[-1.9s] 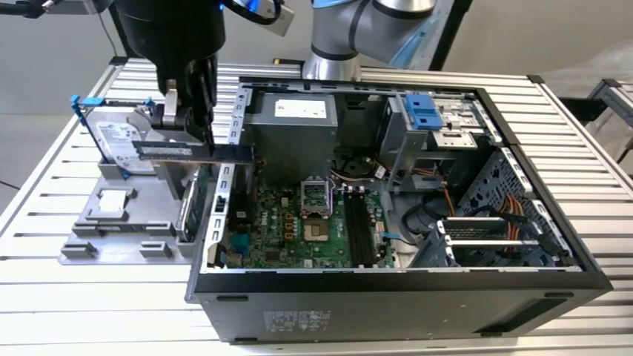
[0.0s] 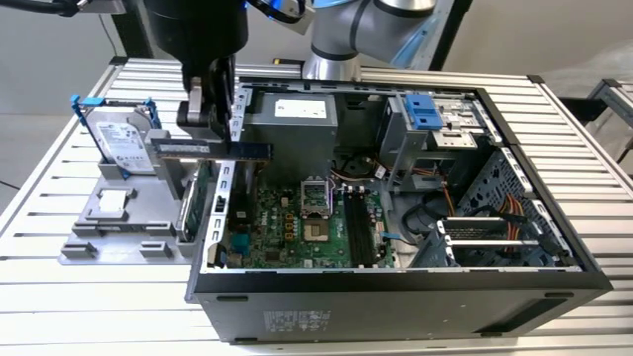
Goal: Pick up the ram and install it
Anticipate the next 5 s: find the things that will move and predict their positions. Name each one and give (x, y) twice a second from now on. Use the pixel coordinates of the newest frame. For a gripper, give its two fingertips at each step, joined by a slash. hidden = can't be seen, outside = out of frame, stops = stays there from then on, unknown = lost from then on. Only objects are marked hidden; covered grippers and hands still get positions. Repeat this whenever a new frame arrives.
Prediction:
RAM stick: (212, 150) (216, 150) (221, 149) (225, 148) (230, 147) (234, 147) (239, 146) (243, 145) (248, 145) (252, 145) (256, 144)
gripper: (223, 148)/(223, 148) (227, 147)/(227, 147) (232, 146)/(232, 146) (236, 146)/(236, 146) (240, 145)/(240, 145) (245, 145)/(245, 145) (250, 144)/(250, 144) (254, 144)/(254, 144) (258, 143)/(258, 143) (262, 143)/(262, 143) (266, 142)/(266, 142)

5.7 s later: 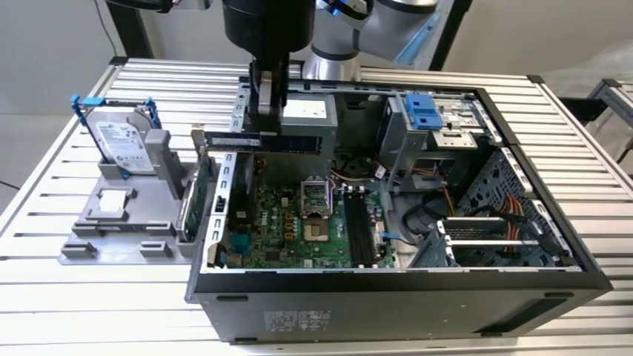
RAM stick: (262, 143) (266, 143) (271, 142) (275, 142) (279, 141) (283, 141) (286, 141) (290, 140) (293, 140) (297, 140) (301, 139)
gripper: (272, 142)/(272, 142) (276, 141)/(276, 141) (281, 141)/(281, 141) (284, 141)/(284, 141) (288, 140)/(288, 140) (292, 140)/(292, 140) (295, 140)/(295, 140) (299, 139)/(299, 139) (303, 139)/(303, 139) (306, 139)/(306, 139) (309, 138)/(309, 138)

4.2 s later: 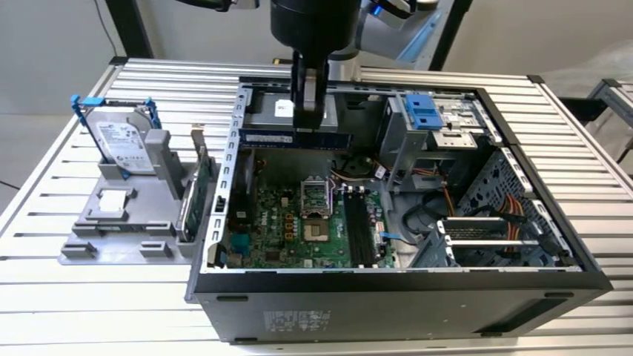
RAM stick: (295, 140) (298, 140) (302, 139) (306, 139) (311, 139) (315, 139) (319, 139) (323, 139) (329, 138) (337, 138) (346, 139)
gripper: (304, 139)/(304, 139) (308, 138)/(308, 138) (311, 138)/(311, 138) (315, 138)/(315, 138) (318, 138)/(318, 138) (323, 138)/(323, 138) (327, 137)/(327, 137) (331, 137)/(331, 137) (338, 137)/(338, 137) (345, 137)/(345, 137) (353, 137)/(353, 137)

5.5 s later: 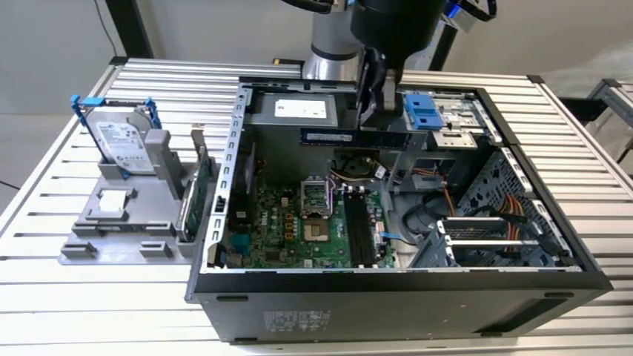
RAM stick: (355, 139) (365, 139) stops
gripper: (362, 138)/(362, 138) (375, 138)/(375, 138) stops

